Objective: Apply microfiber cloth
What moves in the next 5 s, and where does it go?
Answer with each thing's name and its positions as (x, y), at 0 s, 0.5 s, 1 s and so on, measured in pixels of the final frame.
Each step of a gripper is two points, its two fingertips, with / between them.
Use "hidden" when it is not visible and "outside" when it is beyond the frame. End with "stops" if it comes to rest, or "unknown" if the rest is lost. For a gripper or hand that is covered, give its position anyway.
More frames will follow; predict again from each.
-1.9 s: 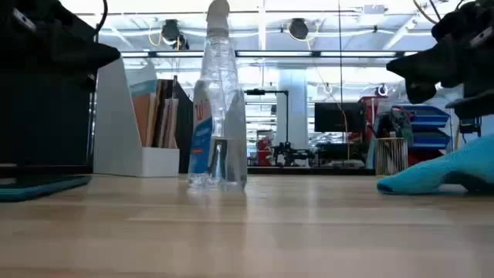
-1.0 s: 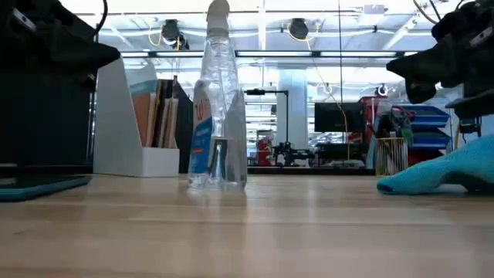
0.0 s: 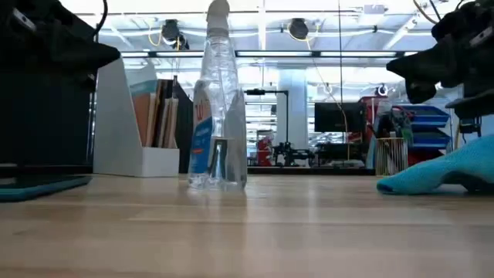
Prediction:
teal tablet: (32, 188) (32, 188) (32, 188) (32, 188) (32, 188) (32, 188) (40, 188) (46, 188) (49, 188) stops
left gripper: (120, 54)/(94, 86) (121, 58)/(89, 91) (104, 71)/(76, 93) (75, 90)/(58, 94) (39, 95)/(28, 93) (17, 111)/(7, 114) (10, 159)/(2, 157) (12, 174)/(2, 169) stops
right gripper: (387, 66)/(409, 99) (387, 66)/(409, 99) (387, 67)/(406, 92) (387, 67)/(400, 81) (385, 79)/(392, 84) (378, 99)/(383, 101) (365, 96)/(370, 98) (297, 81)/(303, 84) (189, 74)/(197, 86) (185, 118)/(195, 127) (145, 146)/(170, 169)

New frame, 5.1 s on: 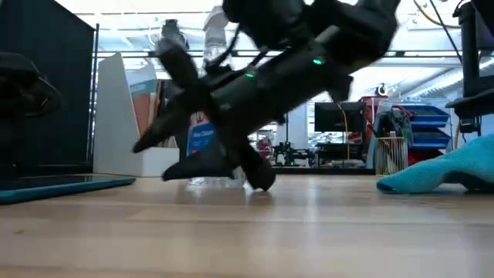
teal tablet: (52, 188) (54, 188) (50, 188) (52, 158) (39, 127) (125, 66) (282, 2) (293, 27) (305, 53) (302, 61) (301, 67)
clear glass cleaner spray bottle: (216, 107) (201, 107) stops
left gripper: (15, 175)/(4, 170) (17, 175)/(5, 170) (19, 178)/(6, 173) (28, 187)/(12, 176) (23, 151)/(12, 147) (77, 66)/(58, 85) (101, 19)/(110, 48) (145, 32)/(150, 59) (188, 46)/(189, 70) (185, 41)/(190, 64) (188, 32)/(191, 58)
right gripper: (134, 151)/(163, 177) (63, 156)/(104, 181) (62, 161)/(94, 188) (45, 141)/(63, 171) (50, 112)/(68, 127) (127, 58)/(135, 71) outside outside (310, 50)/(315, 53) (305, 57)/(309, 59) (304, 61)/(309, 64)

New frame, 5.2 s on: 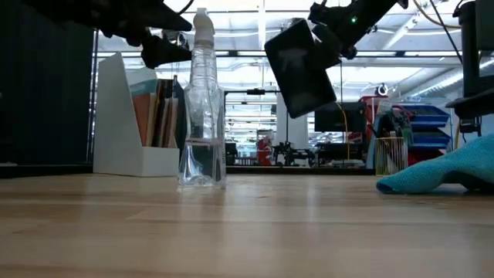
teal tablet: (301, 69) (288, 76) (278, 82) (272, 87) (267, 95) (263, 103) (266, 98) (267, 80) (264, 67) (265, 61) (267, 54)
left gripper: (191, 27)/(191, 56) (194, 26)/(194, 54) (199, 23)/(196, 51) (208, 22)/(199, 49) (215, 29)/(205, 48) (222, 36)/(210, 48) (222, 24)/(211, 42) (222, 24)/(211, 42) (221, 22)/(214, 41) (219, 18)/(219, 39) (218, 14)/(225, 38)
right gripper: (306, 62)/(310, 65) (293, 73)/(298, 76) (284, 82)/(288, 84) (279, 88)/(284, 89) (276, 94)/(281, 95) (274, 100)/(278, 101) (277, 93)/(282, 95) (280, 76)/(285, 77) (276, 65)/(281, 66) (276, 60)/(280, 62) (275, 56)/(280, 58)

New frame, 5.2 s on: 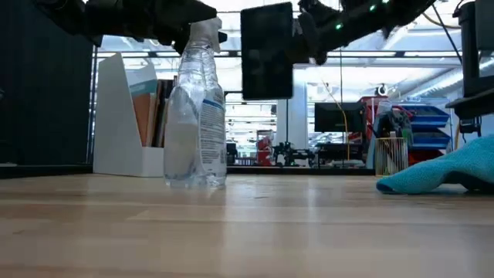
teal tablet: (267, 52) (248, 62) (248, 65) (262, 75) (293, 73) (316, 37) (309, 9) (300, 9) (291, 14) (300, 53) (313, 99)
blue microfiber cloth: (452, 168) (452, 168) (452, 168) (452, 168) (452, 168) (452, 168) (452, 168) (452, 168) (452, 168) (452, 173) (453, 179)
left gripper: (217, 12)/(227, 37) (217, 13)/(226, 38) (220, 21)/(223, 39) (215, 11)/(215, 33) outside outside outside outside outside outside (320, 86)/(309, 93)
right gripper: (275, 54)/(279, 56) (256, 66)/(261, 68) (254, 69)/(259, 70) (269, 75)/(273, 76) (300, 71)/(305, 73) (327, 46)/(334, 49) outside outside (322, 2)/(332, 6) (381, 63)/(391, 65) (455, 139)/(464, 139)

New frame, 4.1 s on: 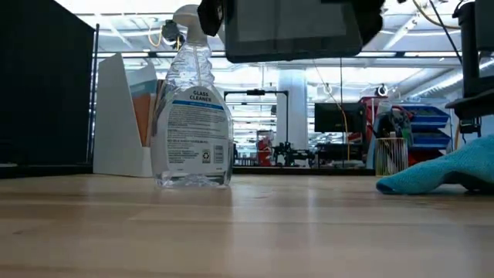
teal tablet: (289, 15) (302, 62) (315, 108) (363, 155) (389, 168) (392, 174) (396, 156) (379, 205) (374, 219) (381, 220) (367, 216)
blue microfiber cloth: (452, 168) (452, 174) (453, 180) (455, 182) (455, 183) (448, 182) hidden (445, 181) (422, 141) (398, 137) (399, 157)
left gripper: outside outside (320, 86)/(309, 93) (336, 118)/(325, 125) (344, 132)/(329, 146) (343, 138)/(328, 150) (339, 114)/(327, 162) (276, 164)/(257, 194) (293, 57)/(284, 115) (395, 152)/(360, 187) (410, 185)/(370, 207)
right gripper: (322, 2)/(332, 6) (396, 78)/(405, 80) (470, 155)/(479, 154) (488, 175)/(492, 172) (489, 179)/(492, 176) (486, 180)/(492, 177) (485, 181)/(492, 178) (483, 178)/(492, 176) (435, 102)/(443, 104) (349, 72)/(358, 77) (330, 109)/(340, 113)

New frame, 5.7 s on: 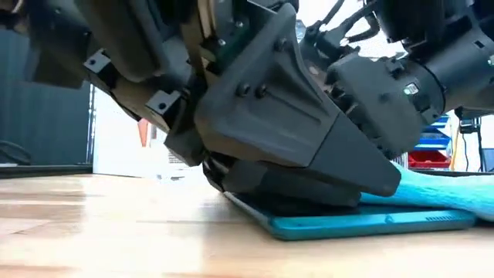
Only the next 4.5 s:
teal tablet: (340, 210) (357, 212) (375, 215) (386, 216) (379, 212) (371, 207) stops
blue microfiber cloth: (409, 189) (417, 182) (424, 176) (433, 173) (440, 174) (420, 174) (399, 180) (404, 170) (393, 152) (429, 178)
left gripper: (395, 187)/(357, 201) (399, 186)/(357, 200) (402, 184)/(357, 200) (408, 184)/(360, 200) (411, 185)/(363, 200) (418, 170)/(367, 189) (433, 162)/(381, 185) (446, 183)/(393, 201) (459, 182)/(402, 202) (469, 184)/(405, 201)
right gripper: (328, 178)/(340, 181) (340, 170)/(352, 174) (352, 163)/(363, 167) (362, 163)/(374, 167) (360, 168)/(372, 172) (340, 160)/(352, 164) (329, 157)/(340, 161) (332, 138)/(343, 142) (330, 94)/(342, 98) (361, 157)/(372, 161)

